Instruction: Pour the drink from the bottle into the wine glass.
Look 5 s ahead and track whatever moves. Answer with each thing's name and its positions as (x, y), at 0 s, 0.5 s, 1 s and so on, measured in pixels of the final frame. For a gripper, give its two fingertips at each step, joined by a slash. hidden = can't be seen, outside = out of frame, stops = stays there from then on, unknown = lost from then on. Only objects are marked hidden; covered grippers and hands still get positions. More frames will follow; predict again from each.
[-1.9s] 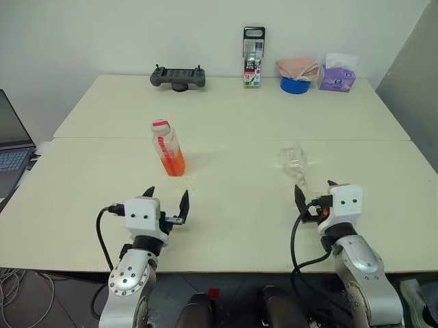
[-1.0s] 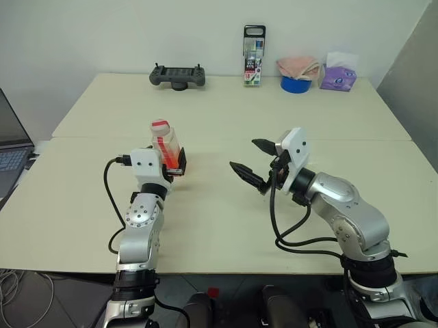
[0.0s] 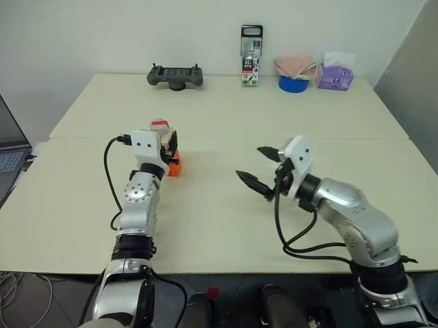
clear bottle with orange drink: (166, 150) (228, 178) (239, 186) (240, 190) (238, 188) (237, 186) (236, 185) (241, 190) (253, 201) (258, 178) (258, 172)
translucent bottle cap with red stripe: (159, 126) (225, 150) (238, 161) (242, 165) (241, 165) (240, 164) (240, 164) (246, 169) (261, 182) (263, 158) (262, 151)
left gripper: (156, 131)/(175, 131) (226, 161)/(242, 172) (241, 172)/(254, 184) (246, 175)/(258, 188) (244, 173)/(256, 185) (242, 171)/(254, 183) (242, 170)/(253, 183) (249, 174)/(259, 190) (266, 187)/(272, 206) (268, 164)/(279, 176) (267, 158)/(279, 169)
right gripper: (235, 171)/(257, 148) (232, 166)/(250, 137) (224, 171)/(244, 148) (225, 169)/(241, 153) (228, 167)/(243, 151) (225, 167)/(247, 144) (225, 166)/(241, 148) (235, 176)/(241, 157) (256, 205)/(247, 171) (248, 174)/(260, 146) (247, 154)/(271, 138)

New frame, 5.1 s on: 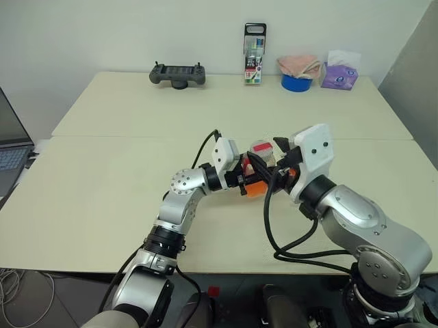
clear bottle with orange drink: (258, 172) (257, 179) (256, 185) (255, 191) (256, 184) (257, 177) (257, 175) (258, 173) (259, 178) (257, 192) (259, 190)
translucent bottle cap with red stripe: (261, 150) (261, 156) (260, 163) (261, 167) (262, 162) (262, 156) (262, 154) (264, 152) (262, 155) (262, 168) (265, 166)
left gripper: (267, 158)/(279, 169) (267, 163)/(279, 176) (267, 169)/(278, 183) (269, 174)/(280, 189) (267, 168)/(279, 182) (266, 162)/(278, 174) (266, 160)/(278, 171) (267, 157)/(279, 169) (271, 162)/(283, 177) (272, 177)/(281, 193) (274, 175)/(284, 191)
right gripper: (247, 152)/(273, 138) (250, 161)/(264, 143) (252, 171)/(256, 148) (255, 178)/(250, 143) (251, 171)/(262, 145) (246, 164)/(273, 147) (245, 156)/(273, 145) (248, 150)/(268, 143) (249, 166)/(252, 146) (253, 182)/(247, 162) (255, 181)/(249, 161)

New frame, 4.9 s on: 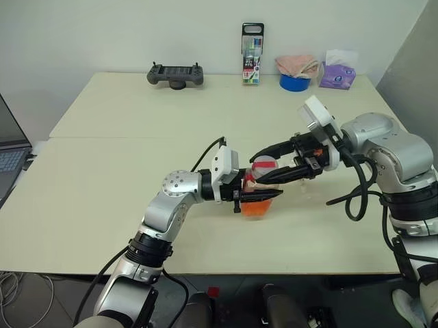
clear bottle with orange drink: (259, 191) (259, 189) (259, 187) (259, 187) (259, 187) (259, 186) (262, 189) (262, 193) (255, 200) (245, 178) (186, 135)
translucent bottle cap with red stripe: (265, 167) (264, 165) (264, 164) (264, 165) (264, 165) (264, 165) (268, 168) (270, 170) (269, 191) hidden hidden
left gripper: (274, 175)/(284, 191) (274, 173)/(284, 190) (273, 172)/(283, 188) (274, 172)/(284, 189) (273, 172)/(283, 188) (273, 172)/(283, 188) (276, 175)/(286, 192) (278, 179)/(287, 196) (272, 186)/(280, 201) (253, 161)/(266, 173) (181, 115)/(200, 119)
right gripper: (255, 181)/(249, 161) (254, 180)/(249, 160) (253, 178)/(249, 158) (254, 178)/(250, 159) (254, 179)/(250, 159) (254, 179)/(251, 159) (259, 183)/(253, 162) (262, 185)/(254, 164) (269, 178)/(256, 141) (269, 158)/(267, 118) (245, 159)/(263, 133)

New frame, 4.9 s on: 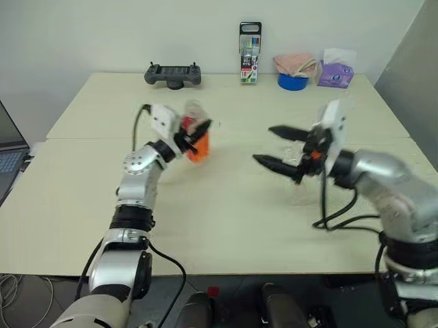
clear bottle with orange drink: (196, 134) (145, 137) (156, 146) (152, 147) (155, 146) (146, 149) stops
clear wine glass: (293, 167) (298, 168) (295, 167) (293, 167) (296, 168) (291, 168) (290, 168) (291, 161) (256, 121) (232, 113) (231, 135)
left gripper: (194, 115)/(211, 120) (133, 116)/(153, 116) (140, 126)/(172, 128) (135, 147)/(166, 150) (144, 189)/(172, 200) (215, 187)/(233, 210) (216, 189)/(234, 212) (217, 188)/(235, 211) (199, 181)/(219, 200) (180, 176)/(204, 192) (172, 174)/(197, 190)
right gripper: (253, 156)/(268, 128) (216, 171)/(240, 151) (223, 169)/(246, 149) (245, 158)/(269, 141) (296, 124)/(326, 115) (296, 156)/(320, 146) (289, 174)/(311, 169) (292, 174)/(304, 172) (257, 140)/(262, 139) (230, 134)/(236, 132) (229, 152)/(235, 150)

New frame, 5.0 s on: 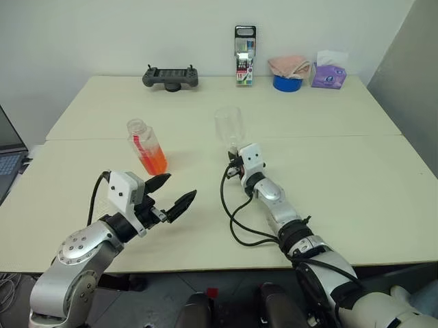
clear bottle with orange drink: (148, 149) (151, 149) (150, 150) (153, 149) (154, 148) (152, 148) (167, 125) (187, 108) (210, 101) (220, 95) (222, 89)
clear wine glass: (231, 135) (241, 145) (240, 143) (245, 144) (246, 144) (245, 144) (248, 144) stops
left gripper: (172, 174)/(197, 190) (169, 171)/(194, 185) (162, 172)/(188, 182) (123, 172)/(155, 175) (125, 146)/(155, 150) (136, 133)/(168, 135) (158, 110)/(183, 114) (188, 92)/(205, 103) (222, 84)/(230, 105) (238, 82)/(238, 103) (243, 79)/(239, 99)
right gripper: (229, 152)/(235, 150) (234, 159)/(244, 158) (223, 176)/(247, 164) (266, 176)/(283, 153) (272, 144)/(283, 106) (270, 148)/(281, 111) (275, 157)/(294, 130) (278, 164)/(302, 142) (280, 166)/(306, 143) stops

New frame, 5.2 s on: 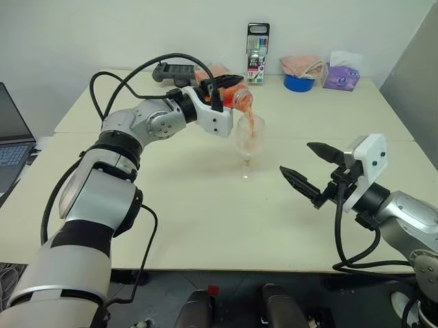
clear bottle with orange drink: (223, 87) (220, 90) (219, 91) (218, 92) (220, 90) (221, 87) (210, 87) (182, 93) (158, 112) (155, 133) (153, 137)
left gripper: (244, 77)/(240, 98) (240, 83)/(235, 102) (240, 85)/(235, 103) (240, 87)/(234, 104) (242, 85)/(235, 102) (244, 83)/(235, 100) (227, 80)/(225, 94) (182, 81)/(196, 86) (144, 96)/(167, 96) (132, 115)/(162, 115) (129, 120)/(161, 120)
right gripper: (279, 167)/(307, 143) (278, 169)/(305, 146) (277, 169)/(303, 145) (275, 168)/(302, 145) (271, 166)/(299, 143) (270, 165)/(297, 142) (268, 160)/(295, 136) (265, 151)/(292, 125) (252, 155)/(275, 126) (240, 167)/(260, 135) (237, 169)/(257, 137)

